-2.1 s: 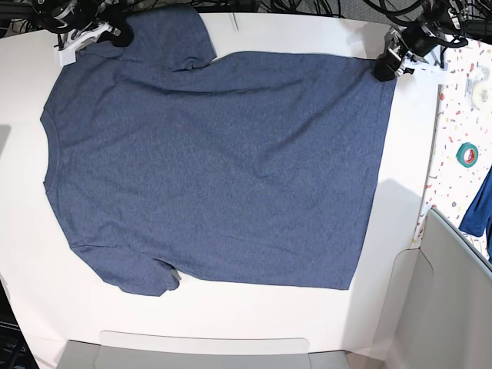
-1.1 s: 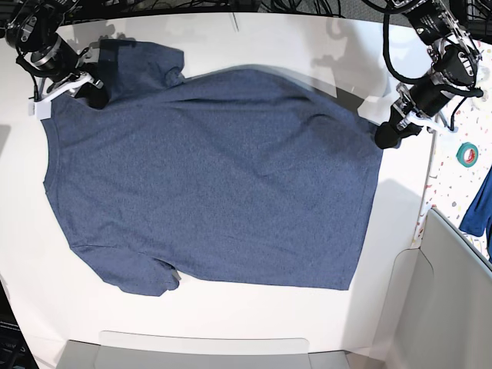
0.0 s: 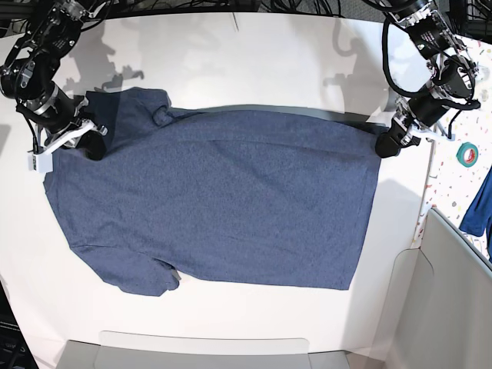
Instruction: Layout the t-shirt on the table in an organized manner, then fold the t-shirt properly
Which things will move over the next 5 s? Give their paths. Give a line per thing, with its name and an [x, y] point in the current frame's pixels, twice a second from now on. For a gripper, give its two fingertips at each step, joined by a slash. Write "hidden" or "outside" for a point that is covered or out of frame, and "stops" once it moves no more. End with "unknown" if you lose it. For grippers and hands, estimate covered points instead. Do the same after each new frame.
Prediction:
robot's left gripper: [379, 152]/[378, 153] [379, 152]/[378, 153] [379, 153]/[379, 153] [380, 160]/[379, 160] [380, 155]/[380, 156] [378, 147]/[373, 155] [376, 149]/[371, 158] [375, 149]/[369, 157] [375, 149]/[369, 157] [374, 144]/[368, 152] [374, 144]/[369, 152]
robot's right gripper: [106, 148]/[105, 148] [114, 149]/[114, 149] [111, 153]/[111, 153] [125, 161]/[125, 161] [116, 161]/[116, 161] [126, 165]/[106, 158] [93, 183]/[76, 171] [90, 137]/[78, 124] [107, 108]/[98, 93] [92, 102]/[88, 86] [85, 110]/[82, 93]

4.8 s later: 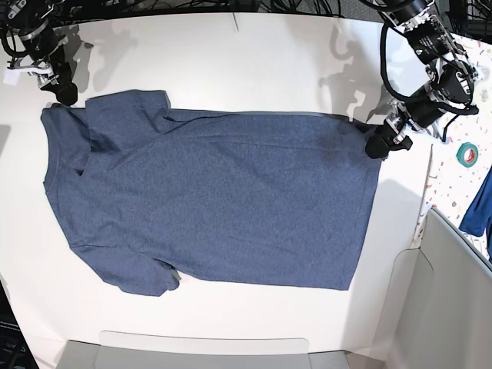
robot's left gripper: [374, 144]/[368, 152] [374, 144]/[369, 152] [372, 143]/[366, 152] [372, 144]/[366, 152] [371, 143]/[366, 152] [371, 144]/[366, 152] [371, 143]/[366, 152] [371, 143]/[366, 152] [376, 146]/[370, 154] [420, 150]/[417, 157] [326, 154]/[325, 154]
robot's right gripper: [79, 99]/[75, 82] [94, 115]/[90, 99] [110, 120]/[104, 104] [111, 108]/[107, 95] [118, 98]/[118, 98] [132, 155]/[132, 155] [159, 186]/[158, 185] [162, 194]/[156, 186] [161, 204]/[147, 189] [131, 196]/[112, 186] [93, 178]/[92, 178]

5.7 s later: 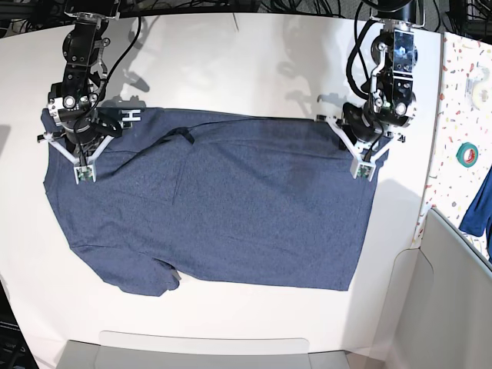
dark blue t-shirt: [209, 198] [208, 189] [206, 181] [212, 162] [218, 156] [220, 150] [219, 143] [217, 136] [215, 129] stops
robot's left gripper: [340, 140]/[339, 140] [340, 132]/[339, 131] [338, 105]/[337, 105] [352, 75]/[352, 74] [350, 64]/[349, 64] [350, 52]/[349, 52] [349, 38]/[348, 38] [349, 35]/[348, 35] [348, 32]/[347, 32] [348, 41]/[348, 41] [349, 46]/[348, 46]
robot's right gripper: [93, 146]/[93, 146] [95, 134]/[95, 134] [90, 112]/[90, 112] [88, 100]/[88, 100] [107, 95]/[107, 95] [106, 84]/[106, 84] [95, 72]/[95, 72] [94, 67]/[94, 67] [94, 68]/[94, 68] [70, 89]/[70, 89] [71, 102]/[71, 102]

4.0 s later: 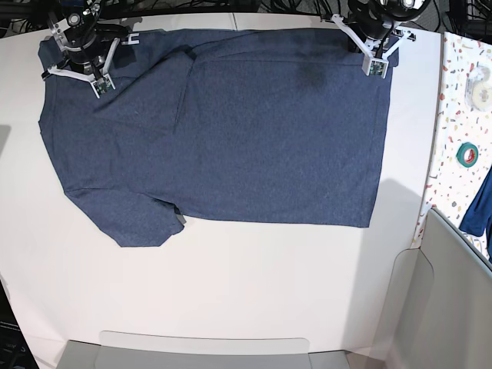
robot's left gripper: [348, 32]/[347, 32] [348, 41]/[348, 41] [349, 46]/[348, 46] [385, 65]/[384, 65] [421, 145]/[419, 146] [416, 185]/[407, 189] [384, 183]/[375, 194] [386, 194]/[380, 207] [373, 196]/[365, 208] [363, 201]/[354, 212] [353, 201]/[343, 211]
robot's right gripper: [94, 68]/[94, 68] [70, 89]/[70, 89] [71, 102]/[71, 102] [70, 108]/[70, 108] [53, 148]/[53, 148] [60, 165]/[60, 165] [60, 178]/[60, 178] stops

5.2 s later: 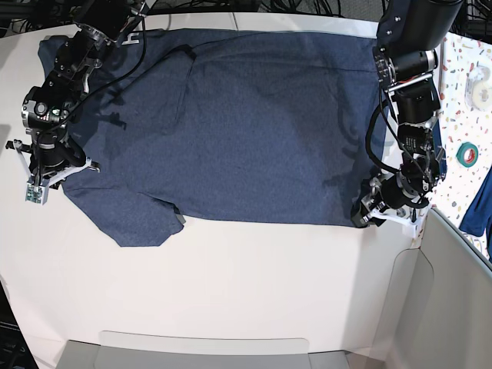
dark blue t-shirt: [215, 129] [215, 129] [215, 129] [215, 129] [215, 129] [216, 128] [217, 128] [218, 123] [219, 106] [217, 97] [215, 92]
robot's left gripper: [351, 202]/[343, 208] [346, 202]/[346, 203] [346, 202]/[346, 203] [343, 201]/[342, 201] [342, 201]/[342, 201] [341, 208]/[340, 209] [355, 213]/[354, 213] [359, 194]/[358, 194] [381, 178]/[380, 178] [378, 156]/[377, 156] [377, 142]/[377, 142]
robot's right gripper: [59, 178]/[59, 178] [47, 208]/[47, 208] [74, 195]/[60, 187] [99, 207]/[84, 201] [101, 202]/[101, 202] [101, 201]/[100, 201] [99, 203]/[99, 203] [100, 182]/[99, 182] [57, 163]/[56, 163] [66, 125]/[65, 125] [65, 105]/[64, 105]

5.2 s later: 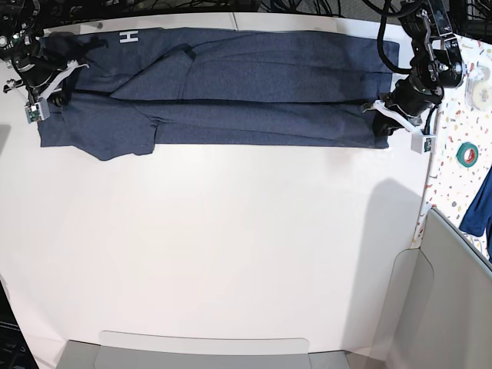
robot's left gripper: [373, 133]/[372, 133] [375, 125]/[368, 126] [376, 123]/[364, 124] stops
robot's right gripper: [66, 96]/[65, 96] [67, 87]/[67, 87] [62, 101]/[46, 104] [51, 126]/[32, 124] [74, 127]/[56, 121] [93, 138]/[75, 134] [92, 139]/[91, 139] [125, 126]/[125, 126] [124, 90]/[124, 90] [152, 62]/[151, 63] [141, 63]/[140, 64]

